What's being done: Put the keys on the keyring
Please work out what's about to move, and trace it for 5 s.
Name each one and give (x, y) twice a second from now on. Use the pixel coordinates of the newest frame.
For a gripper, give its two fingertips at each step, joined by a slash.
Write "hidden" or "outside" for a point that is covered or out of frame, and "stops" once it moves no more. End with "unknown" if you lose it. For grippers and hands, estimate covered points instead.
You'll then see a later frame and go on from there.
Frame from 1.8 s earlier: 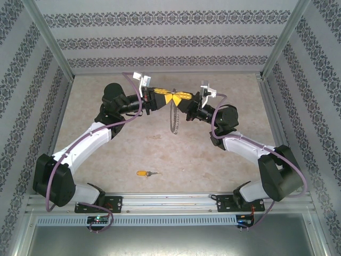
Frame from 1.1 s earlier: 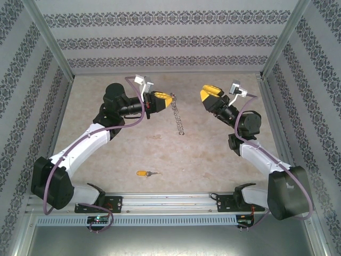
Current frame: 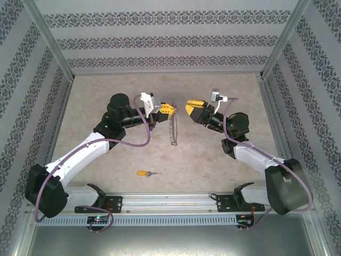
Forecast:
large metal keyring with small rings: (173, 124) (177, 124) (175, 125) (173, 128) (176, 128) (175, 127) (175, 124) (177, 119) stops
robot's left gripper: (174, 110)/(174, 110) (175, 107)/(175, 107) (175, 112)/(176, 112) (175, 113)/(175, 114) (175, 113)/(175, 114) (175, 113)/(175, 113) (170, 101)/(174, 110) (174, 102)/(177, 109) (176, 99)/(178, 105) (177, 99)/(178, 103) (178, 101)/(178, 102)
robot's right gripper: (186, 106)/(188, 102) (184, 112)/(186, 107) (184, 113)/(185, 108) (180, 113)/(180, 109) (178, 112)/(178, 111) (177, 113)/(177, 112) (180, 109)/(181, 108) (182, 103)/(182, 102) stops

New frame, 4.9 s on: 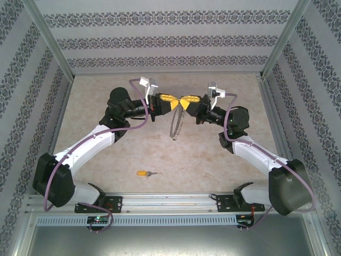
large metal keyring with small rings: (177, 119) (169, 116) (161, 114) (152, 111) (140, 110) (128, 109) (127, 109) (130, 109) (132, 110) stops
robot's left gripper: (178, 101)/(178, 102) (172, 105)/(172, 105) (165, 103)/(165, 104) (149, 98)/(150, 98) (131, 98)/(131, 98) (121, 96)/(121, 96) (122, 97)/(123, 97) stops
robot's right gripper: (181, 100)/(181, 100) (195, 100)/(197, 96) (186, 123)/(188, 121) (164, 158)/(169, 156) (148, 175)/(154, 170) (145, 178)/(150, 172) (143, 180)/(148, 173) (144, 179)/(147, 175) (152, 161)/(153, 161) (151, 164)/(155, 160) (142, 170)/(148, 167)

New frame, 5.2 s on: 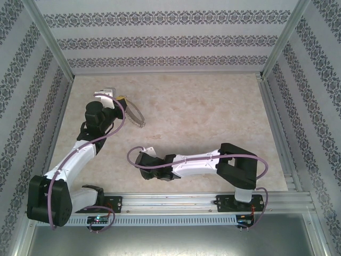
large metal keyring with small rings: (132, 111) (133, 111) (132, 110) (132, 109) (135, 111) (140, 111) (155, 116) (169, 121) (173, 124) (175, 125) (174, 126)
key with yellow tag: hidden hidden hidden hidden hidden hidden hidden (186, 113) (183, 114) (181, 117) (180, 121)
robot's left gripper: (124, 98)/(124, 98) (125, 97)/(125, 97) (124, 97)/(125, 97) (124, 96)/(124, 96) (127, 98)/(128, 98) (136, 99)/(136, 99) (160, 113)/(160, 113) (168, 111)/(168, 112) (171, 112)/(171, 113) (172, 113)/(173, 113) (171, 115)/(171, 116)
robot's right gripper: (144, 170)/(150, 168) (144, 172)/(149, 170) (143, 174)/(148, 173) (145, 173)/(146, 173) (152, 156)/(153, 156) (171, 124)/(172, 124) (189, 112)/(190, 112) (188, 107)/(188, 107) (185, 108)/(185, 108) (180, 111)/(180, 111) (182, 116)/(182, 116)

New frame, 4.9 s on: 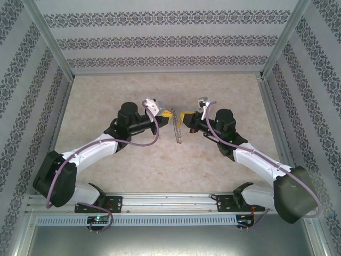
large metal keyring with small rings: (176, 126) (164, 128) (160, 128) (163, 128) (160, 130) (156, 131) (154, 132) (155, 131) (156, 131) (158, 132) (163, 135)
key with yellow tag: (180, 121) hidden hidden hidden hidden hidden hidden hidden hidden (185, 126) (185, 126)
robot's left gripper: (172, 115)/(172, 115) (165, 116)/(165, 116) (161, 116)/(161, 117) (160, 117)/(160, 117) (159, 118)/(159, 118) (154, 118)/(154, 118) (152, 120)/(152, 120) (152, 120)/(152, 120) (153, 120)/(153, 120) (154, 121)/(154, 121) (161, 125)/(161, 126)
robot's right gripper: (181, 114)/(181, 114) (184, 128)/(184, 128) (185, 140)/(185, 139) (183, 140)/(184, 140) (181, 138)/(186, 138) (180, 141)/(186, 140) (179, 143)/(185, 142) (180, 143)/(184, 142) (182, 141)/(182, 141) (188, 129)/(188, 129) (188, 122)/(188, 122)

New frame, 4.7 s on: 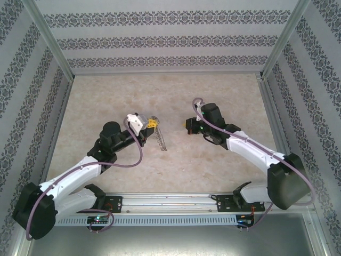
large metal keyring with small rings: (159, 133) (165, 137) (168, 137) (173, 134) (172, 133) (174, 135) (175, 135) (175, 134) (177, 133) stops
robot's left gripper: (156, 123)/(157, 123) (163, 125)/(164, 125) (168, 125)/(169, 126) (173, 123)/(173, 124) (173, 122)/(173, 123) (174, 125)/(174, 125) (175, 124)/(175, 125) (176, 124)/(176, 124) (176, 124)/(176, 124) (176, 122)/(176, 122) (177, 120)/(177, 121)
robot's right gripper: (186, 123)/(187, 123) (187, 121)/(187, 121) (181, 122)/(181, 122) (182, 124)/(182, 124) (182, 124)/(182, 124) (178, 125)/(178, 125) (178, 124)/(178, 123) (179, 122)/(179, 121) (180, 120)/(180, 120) (180, 120)/(180, 120) (186, 120)/(189, 118)

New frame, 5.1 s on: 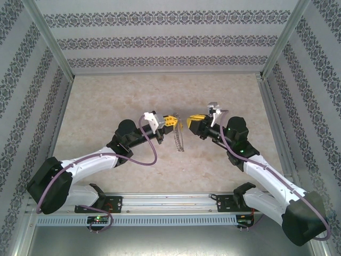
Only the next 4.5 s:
large metal keyring with small rings: (178, 132) (174, 131) (174, 129) (175, 129) (170, 124) (172, 125) (171, 125) (168, 126) stops
key with yellow tag: (181, 124) (177, 123) (175, 123) (175, 124) (176, 123) (177, 120) (176, 119) stops
robot's left gripper: (177, 120)/(177, 120) (173, 118)/(173, 118) (170, 115)/(170, 115) (172, 116)/(172, 116) (169, 112)/(169, 112) (171, 112)/(171, 112) stops
robot's right gripper: (187, 120)/(190, 118) (184, 120)/(187, 118) (178, 124)/(181, 120) (173, 124)/(177, 120) (178, 120)/(182, 116) (177, 119)/(181, 116) (174, 119)/(177, 116) (174, 118)/(174, 118) (172, 121)/(172, 121) (185, 116)/(188, 113)

